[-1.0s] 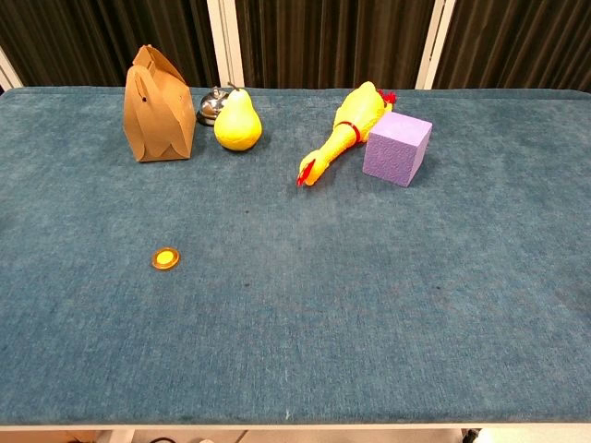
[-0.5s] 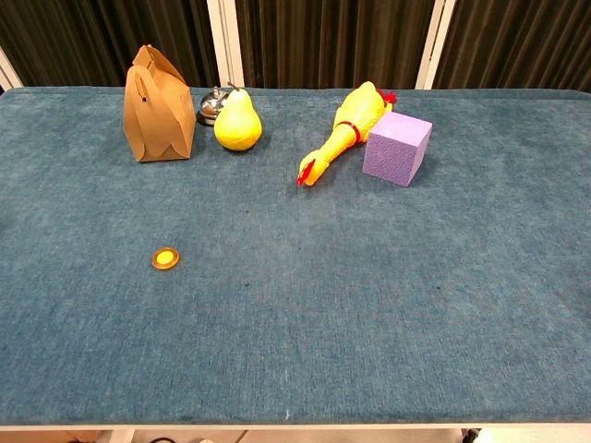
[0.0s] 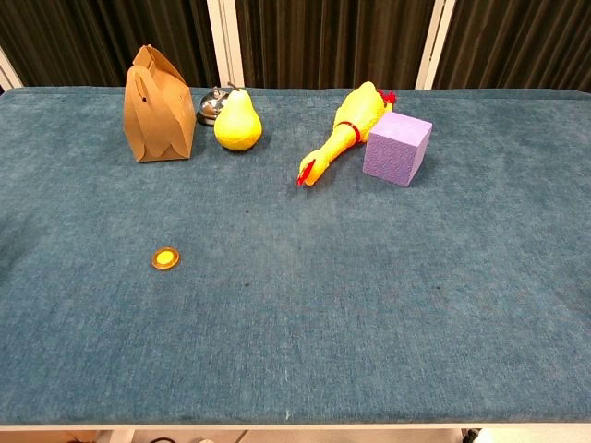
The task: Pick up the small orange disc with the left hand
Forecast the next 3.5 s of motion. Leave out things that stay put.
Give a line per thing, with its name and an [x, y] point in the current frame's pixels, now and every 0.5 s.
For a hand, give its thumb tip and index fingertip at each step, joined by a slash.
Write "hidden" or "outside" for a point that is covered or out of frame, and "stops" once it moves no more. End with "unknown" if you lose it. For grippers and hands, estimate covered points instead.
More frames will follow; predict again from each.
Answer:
small orange disc: [165, 258] [165, 258] [165, 258] [165, 258] [165, 258] [165, 259] [156, 250] [135, 208]
left robot hand: outside [53, 241]/[102, 152] [115, 253]/[158, 180] [117, 269]/[149, 218] [146, 277]/[173, 234] [161, 278]/[178, 246] [158, 264]/[168, 242] [135, 221]/[148, 198]

